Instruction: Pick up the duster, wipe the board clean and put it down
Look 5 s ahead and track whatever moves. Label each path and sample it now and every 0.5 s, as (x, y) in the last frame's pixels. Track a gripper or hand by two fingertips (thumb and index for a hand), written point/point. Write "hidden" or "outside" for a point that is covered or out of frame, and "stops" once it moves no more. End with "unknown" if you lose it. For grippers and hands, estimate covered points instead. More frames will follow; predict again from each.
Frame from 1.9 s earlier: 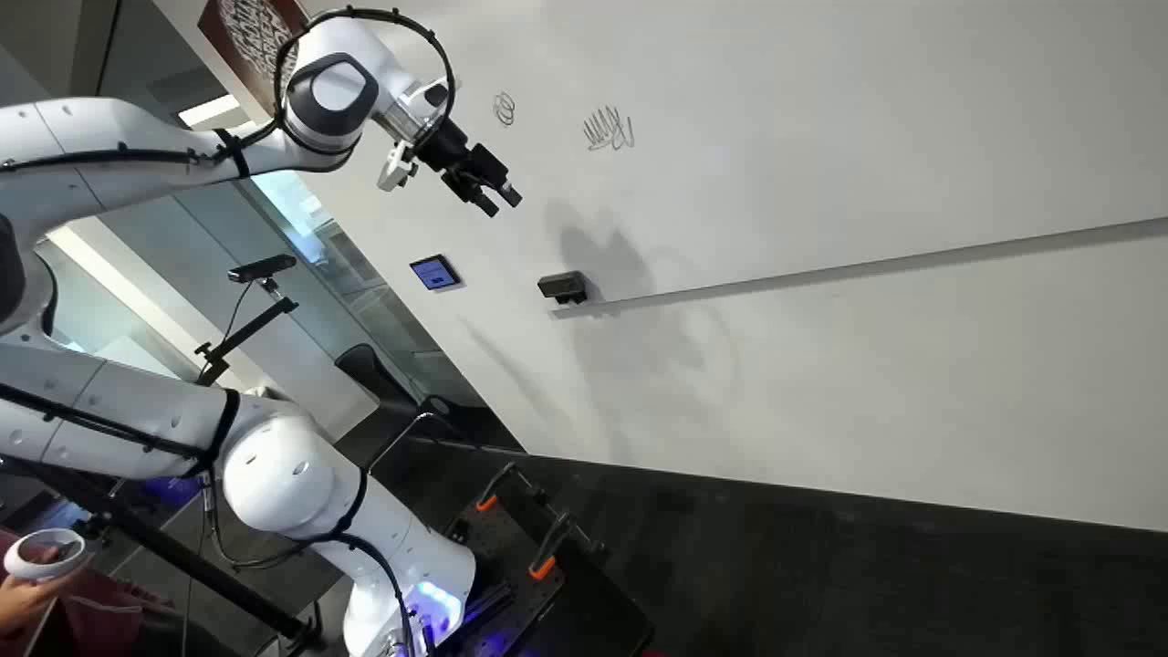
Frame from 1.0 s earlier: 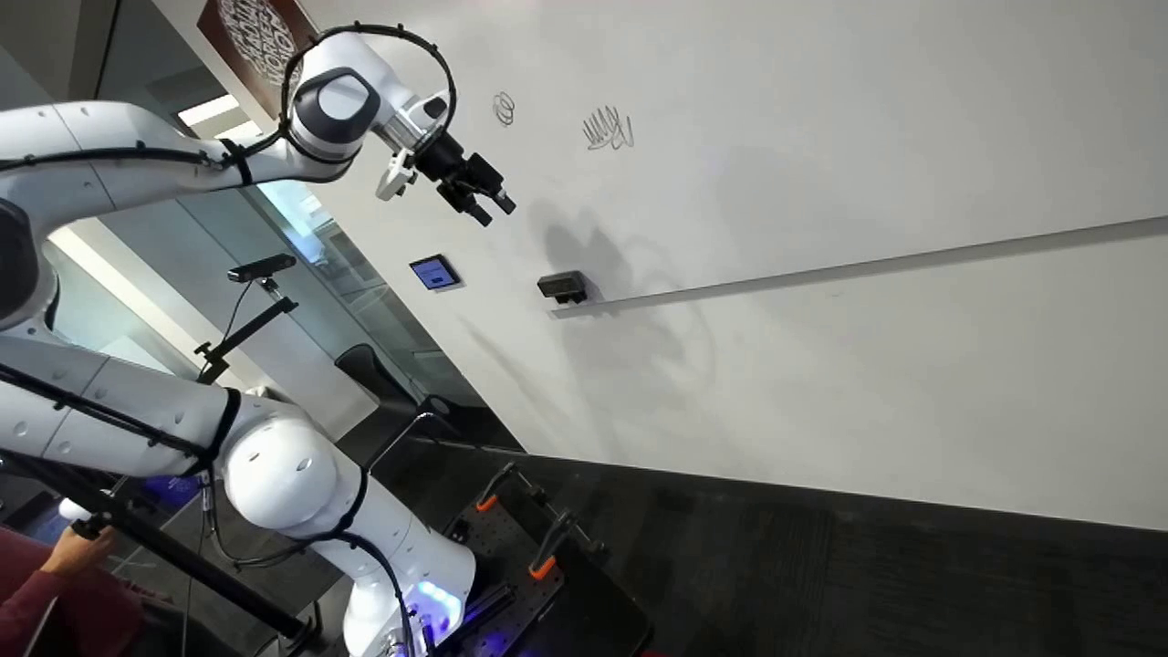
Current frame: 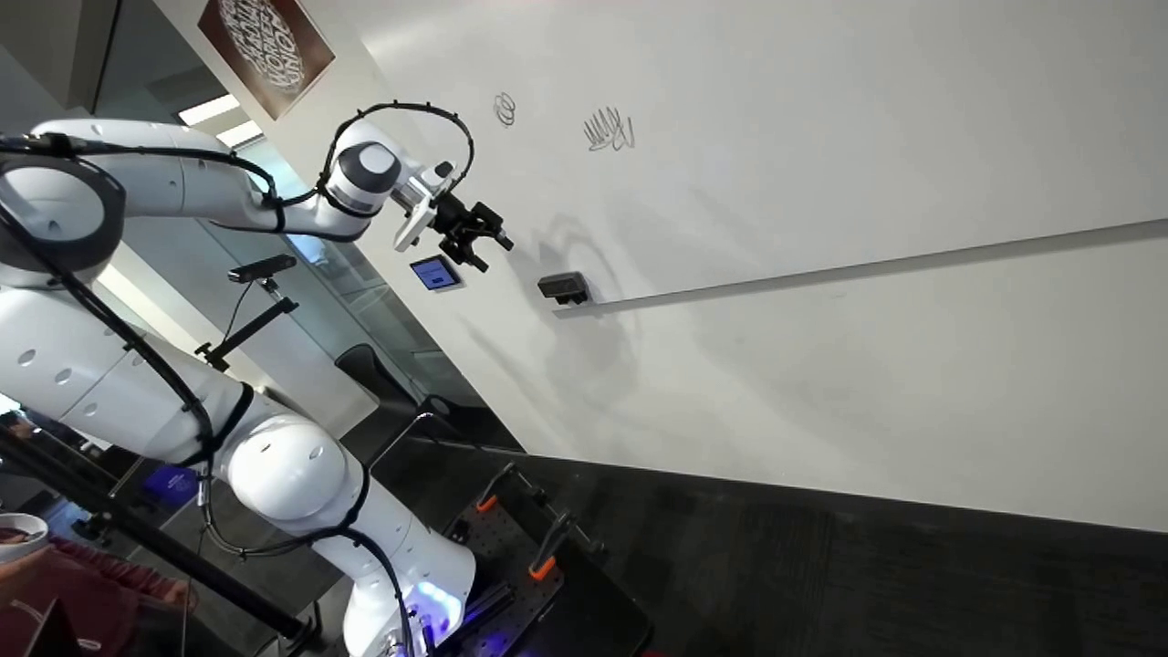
white VR controller: (11, 540) (9, 591) (5, 613) hidden hidden hidden (2, 582) hidden (0, 615) (22, 620) (44, 625)
human hand: (7, 537)/(44, 553) (11, 590)/(54, 577) (5, 617)/(44, 610) outside outside outside (4, 575)/(46, 568) (4, 597)/(27, 584) outside outside (49, 624)/(95, 622)
gripper: (511, 247)/(488, 267) (516, 260)/(492, 283) (535, 307)/(512, 333) (541, 309)/(518, 335) (517, 297)/(504, 330) (504, 298)/(501, 332) (516, 312)/(513, 346) (509, 302)/(518, 335) (513, 294)/(529, 325) (512, 292)/(528, 322) (512, 280)/(530, 309)

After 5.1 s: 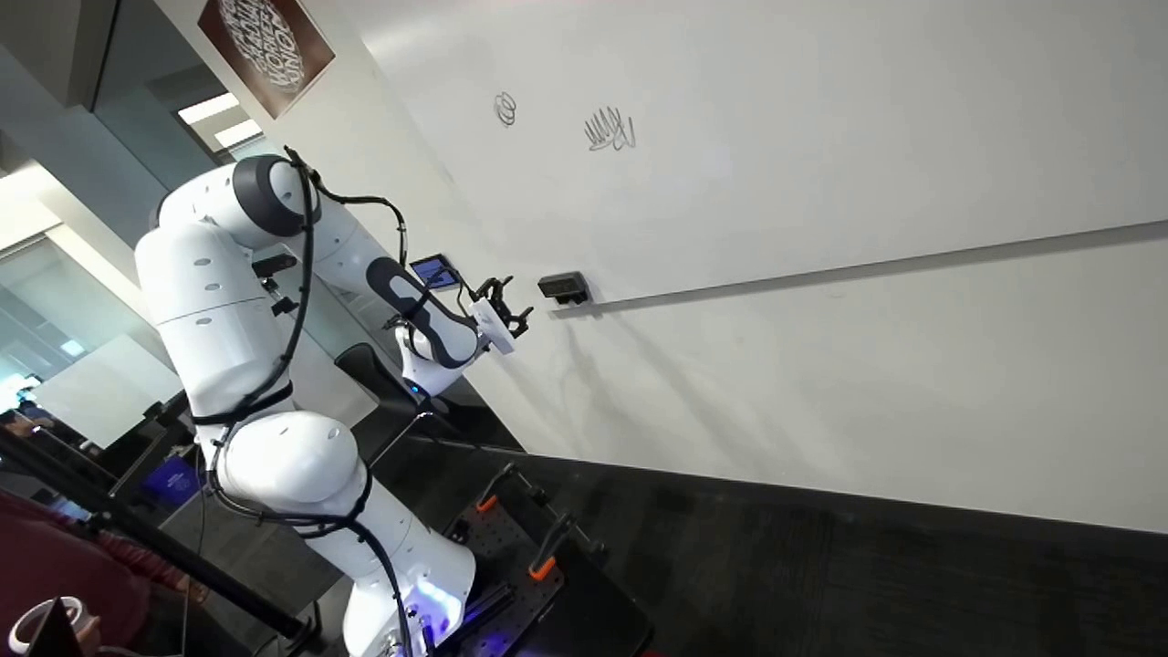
dark grey whiteboard duster: (560, 285) (560, 285) (560, 285) (560, 285) (560, 285) (560, 285) (560, 285) (557, 283) (542, 276) (526, 269) (513, 252)
white VR controller: (47, 626) (70, 628) (83, 631) (90, 628) (96, 626) (101, 625) (101, 625) (97, 626) hidden hidden hidden
human hand: (49, 624)/(95, 622) (77, 626)/(114, 626) (87, 628)/(125, 629) (94, 626)/(134, 626) (100, 624)/(140, 622) (103, 624)/(143, 622) (103, 623)/(142, 621) (99, 624)/(137, 622) outside outside outside
gripper: (512, 279)/(531, 308) (520, 276)/(540, 303) (535, 276)/(554, 304) (537, 275)/(557, 302) (542, 274)/(562, 300) (546, 273)/(565, 299) (547, 272)/(566, 298) (555, 278)/(567, 294) (550, 276)/(562, 291) (527, 264)/(539, 281) (496, 266)/(509, 282)

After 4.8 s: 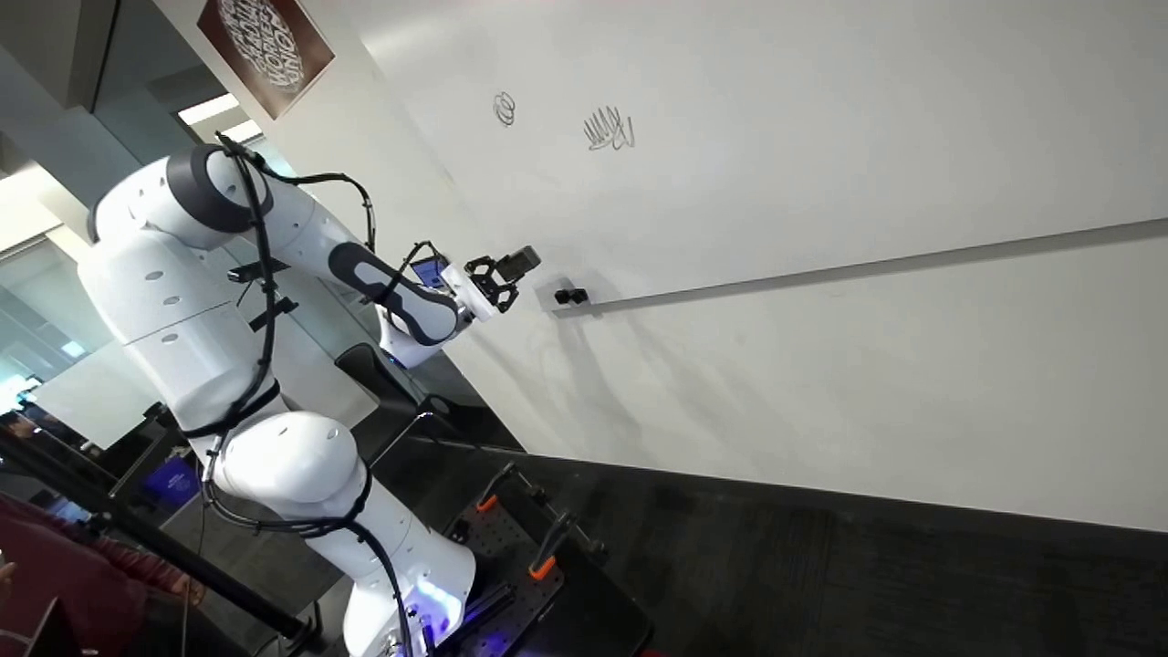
dark grey whiteboard duster: (516, 265) (509, 233) (501, 201) (489, 173) (480, 150) (485, 127) (494, 102) (499, 117) (504, 131) (519, 131) (542, 114)
white VR controller: hidden hidden hidden hidden (12, 593) (42, 574) (79, 569) (69, 583) (60, 597) (55, 604) hidden
human hand: outside outside outside outside (11, 589)/(47, 594) (36, 570)/(84, 572) (74, 567)/(121, 567) (66, 579)/(112, 580) (57, 591)/(103, 593) (53, 597)/(99, 600) outside
gripper: (510, 259)/(523, 276) (493, 270)/(506, 285) (497, 215)/(510, 234) (471, 150)/(485, 172) (470, 147)/(483, 170) (472, 110)/(481, 136) (487, 87)/(495, 115) (493, 90)/(499, 116) (496, 116)/(500, 142) (500, 122)/(504, 148) (534, 96)/(537, 124)

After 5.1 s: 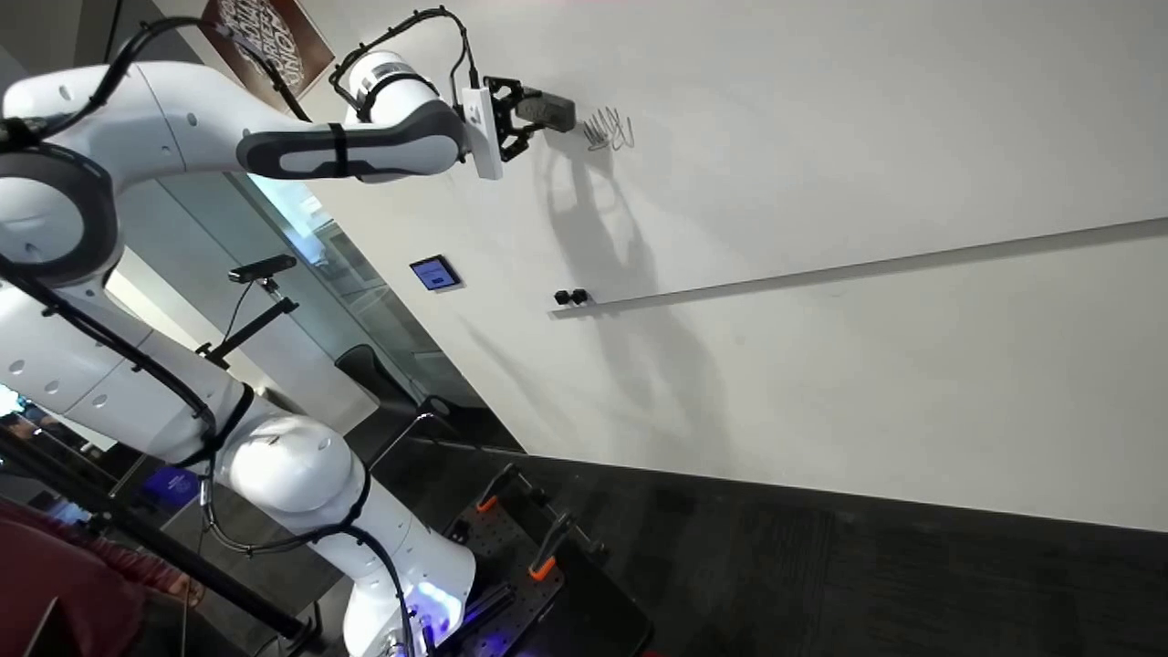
dark grey whiteboard duster: (546, 111) (552, 122) (541, 110) (550, 102) (573, 104) (578, 105) (589, 107) (604, 110) (610, 119) (600, 139) (591, 159)
white VR controller: hidden (27, 597) (46, 616) (46, 618) (48, 604) (91, 609) (119, 607) (134, 598) (126, 587) (84, 573) (42, 558)
human hand: outside (26, 591)/(71, 580) (49, 611)/(93, 599) (50, 612)/(95, 600) (49, 598)/(94, 588) (90, 602)/(133, 593) (117, 600)/(159, 591) (132, 592)/(172, 584) (124, 582)/(165, 576) (82, 568)/(124, 566) (40, 555)/(84, 557)
gripper: (538, 96)/(541, 125) (546, 108)/(548, 137) (552, 92)/(554, 124) (530, 89)/(531, 119) (564, 88)/(565, 119) (569, 87)/(570, 119) (580, 96)/(580, 127) (600, 94)/(599, 124) (604, 97)/(601, 127) (596, 128)/(595, 156) (580, 145)/(581, 172)

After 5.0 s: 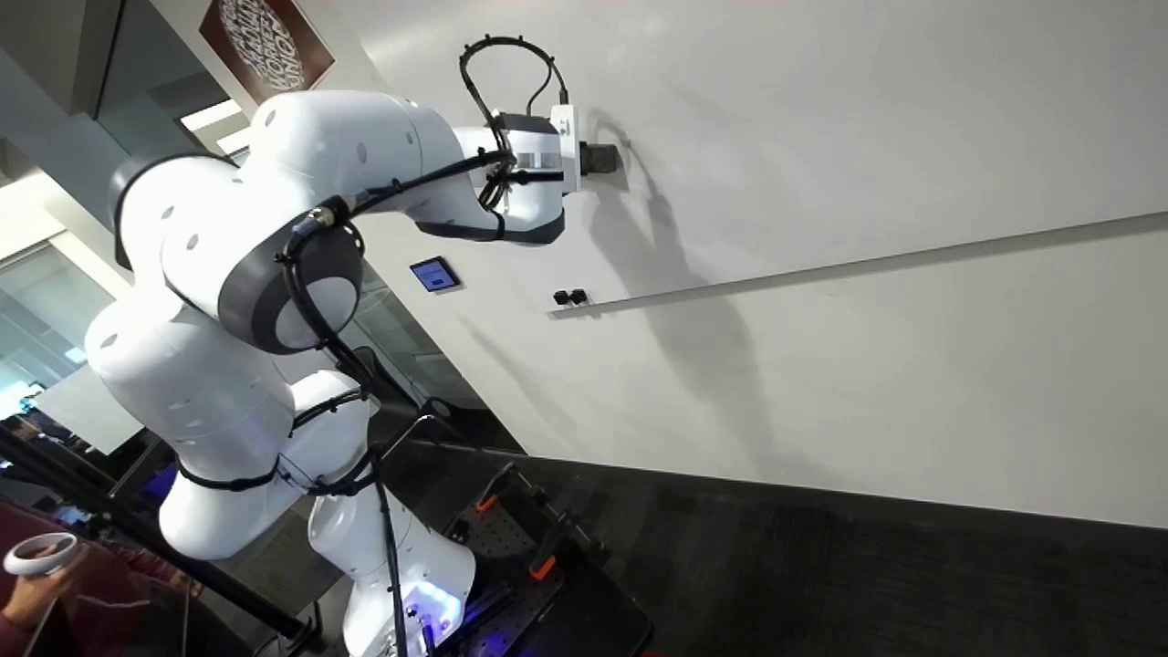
dark grey whiteboard duster: (591, 159) (554, 151) (517, 144) (501, 157) (501, 186) (500, 207) (501, 216) (510, 237) (523, 248) (531, 257) (539, 266)
white VR controller: (42, 558) (26, 567) (10, 575) (10, 580) (21, 582) (30, 574) (35, 560) (37, 599) (35, 621) (33, 608) (30, 595)
human hand: (40, 555)/(84, 557) (24, 567)/(59, 572) (8, 579)/(34, 587) (8, 584)/(35, 592) (18, 584)/(53, 589) (26, 575)/(68, 579) (30, 561)/(70, 567) (33, 601)/(70, 603) (31, 625)/(68, 624) (27, 612)/(63, 611) (23, 600)/(58, 598)
gripper: (580, 145)/(581, 172) (528, 101)/(535, 130) (494, 127)/(501, 155) (486, 140)/(491, 168) (485, 210)/(487, 232) (493, 196)/(498, 218) (494, 206)/(499, 227) (502, 229)/(508, 249) (524, 247)/(531, 266) (538, 264)/(543, 283) (538, 262)/(543, 282)

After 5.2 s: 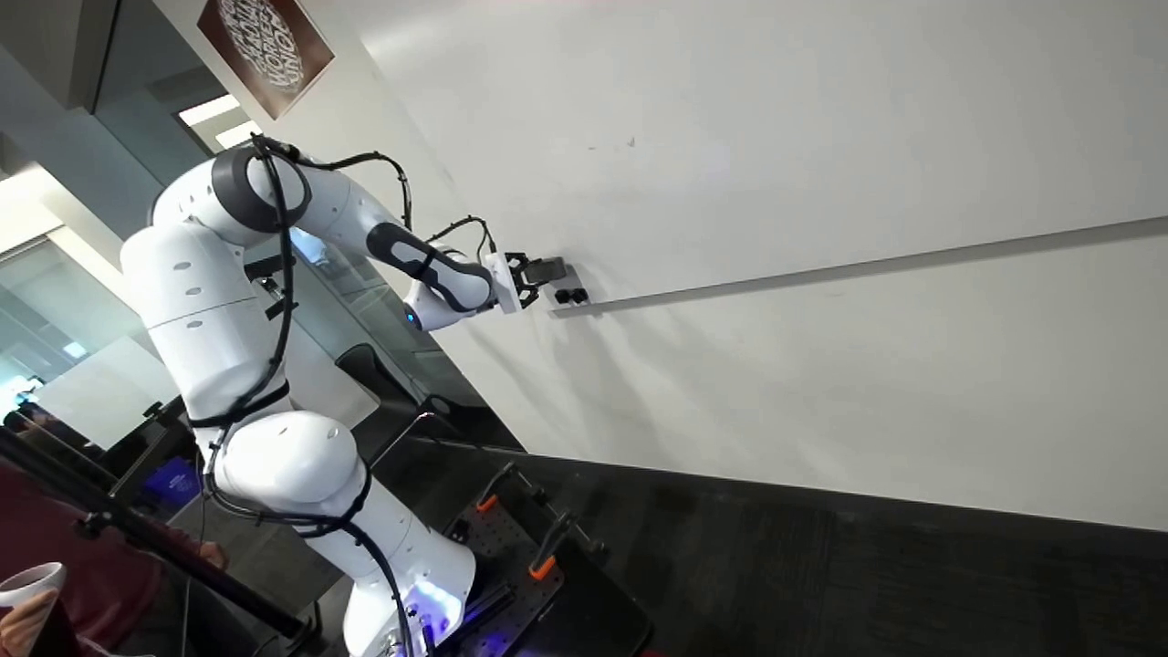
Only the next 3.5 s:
dark grey whiteboard duster: (542, 270) (556, 282) stops
white VR controller: (29, 589) (42, 589) (46, 586) (62, 583) (59, 579) (31, 573) (2, 569) hidden
human hand: (22, 595)/(57, 593) (36, 596)/(70, 593) (40, 593)/(75, 589) (55, 590)/(90, 586) (52, 586)/(86, 582) (26, 579)/(52, 580) (0, 573)/(15, 580) outside
gripper: (539, 263)/(546, 282) (552, 277)/(558, 296) (555, 278)/(562, 296) (556, 276)/(562, 294) (557, 276)/(564, 296) (551, 267)/(562, 299) (547, 273)/(556, 304) (517, 274)/(529, 307)

